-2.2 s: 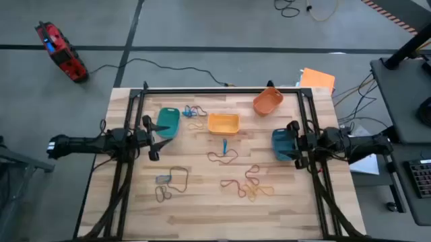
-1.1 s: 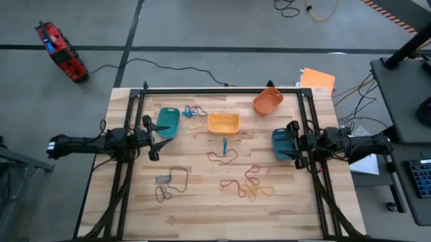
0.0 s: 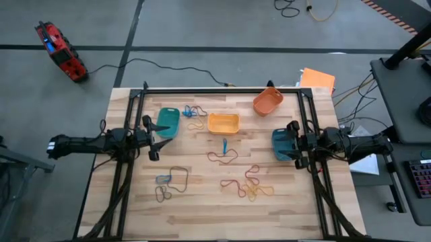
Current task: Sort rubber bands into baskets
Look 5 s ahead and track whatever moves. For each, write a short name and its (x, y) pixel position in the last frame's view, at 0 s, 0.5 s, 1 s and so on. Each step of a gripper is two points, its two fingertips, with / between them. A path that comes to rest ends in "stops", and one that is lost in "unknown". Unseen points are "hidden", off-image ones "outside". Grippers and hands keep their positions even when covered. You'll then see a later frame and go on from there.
robot's left gripper: (171, 129)/(173, 139) (171, 129)/(173, 139) (167, 121)/(171, 131) (167, 122)/(171, 132) (174, 138)/(172, 147) (182, 138)/(183, 147) (192, 138)/(194, 147) (194, 136)/(197, 145) (188, 130)/(191, 139) (178, 120)/(182, 130) (176, 119)/(180, 129)
robot's right gripper: (276, 153)/(274, 143) (276, 151)/(274, 142) (275, 143)/(272, 136) (261, 142)/(263, 136) (252, 150)/(254, 142) (250, 153)/(252, 145) (242, 151)/(244, 143) (237, 147)/(241, 141) (226, 148)/(232, 142) (223, 150)/(230, 146) (222, 150)/(229, 147)

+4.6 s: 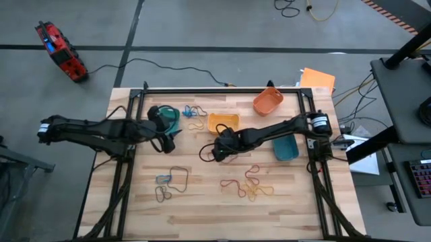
robot's right gripper: (223, 150)/(230, 147) (223, 150)/(228, 147) (225, 148)/(226, 148) (227, 146)/(227, 146) (228, 146)/(228, 146) (223, 151)/(226, 147) (222, 153)/(225, 149) (222, 149)/(222, 149) (238, 145)/(238, 145) (278, 140)/(278, 140) (288, 144)/(288, 144)

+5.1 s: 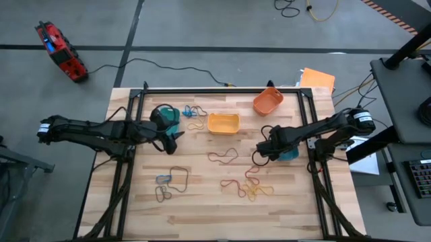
robot's left gripper: (180, 123)/(184, 132) (181, 123)/(185, 131) (194, 132)/(198, 140) (204, 151)/(205, 161) (210, 158)/(211, 168) (212, 156)/(213, 165) (213, 152)/(214, 161) (213, 152)/(214, 161) (213, 153)/(213, 162) (213, 155)/(214, 161) (214, 159)/(214, 159)
robot's right gripper: (286, 144)/(286, 144) (282, 142)/(284, 141) (263, 142)/(267, 138) (253, 164)/(254, 159) (253, 165)/(255, 160) (252, 161)/(254, 156) (253, 158)/(255, 153) (254, 157)/(255, 152) stops

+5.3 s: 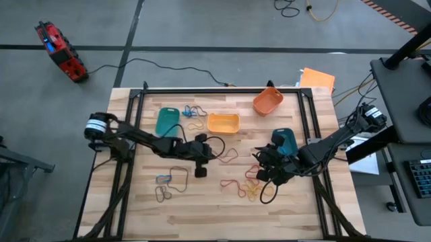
red rubber band: (224, 157) (224, 157) (224, 157) (224, 157) (219, 156) (214, 156) hidden hidden hidden hidden hidden
robot's left gripper: (216, 158)/(216, 158) (215, 159)/(215, 160) (218, 156)/(218, 164) (219, 157)/(219, 160) (220, 157)/(220, 157) (220, 156)/(220, 156) (198, 126)/(198, 126) (173, 116)/(173, 116) (166, 115)/(166, 115) stops

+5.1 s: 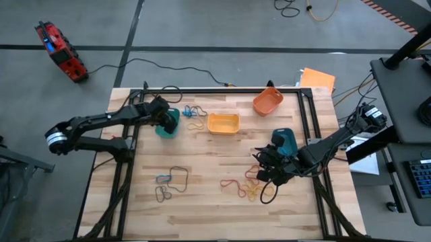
robot's left gripper: (167, 118)/(167, 118) (167, 116)/(169, 118) (184, 126)/(186, 128) (186, 142)/(188, 145) (190, 145)/(191, 148) (195, 153)/(196, 157) (198, 151)/(198, 155) (198, 151)/(198, 155) (197, 146)/(198, 150) stops
robot's right gripper: (253, 154)/(255, 149) (253, 154)/(255, 149) (252, 151)/(255, 147) (250, 154)/(252, 150) (250, 158)/(252, 154) (250, 158)/(252, 153) (248, 163)/(250, 159) (252, 180)/(252, 175) (270, 190)/(270, 186) (267, 193)/(267, 189) (262, 194)/(263, 188)

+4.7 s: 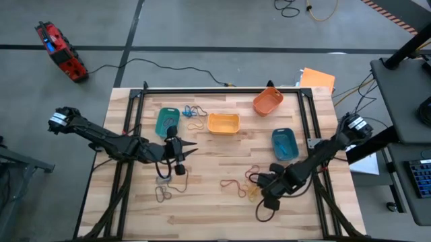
yellow rubber band: (261, 192) (261, 192) (260, 191) (257, 184) (250, 169) hidden hidden hidden hidden hidden hidden
robot's left gripper: (197, 144)/(198, 148) (197, 144)/(198, 148) (197, 144)/(198, 148) (197, 144)/(198, 148) (197, 144)/(198, 148) (199, 142)/(199, 146) (199, 131)/(201, 135) (200, 128)/(201, 132) (200, 128)/(201, 132) (201, 131)/(202, 135) (202, 131)/(203, 135)
robot's right gripper: (265, 193)/(266, 188) (261, 193)/(262, 187) (261, 189)/(261, 189) (255, 180)/(255, 180) (248, 164)/(248, 164) (243, 134)/(243, 134) (249, 104)/(249, 104) (268, 92)/(268, 92) (273, 88)/(273, 88) (269, 93)/(269, 93) (266, 96)/(266, 96)

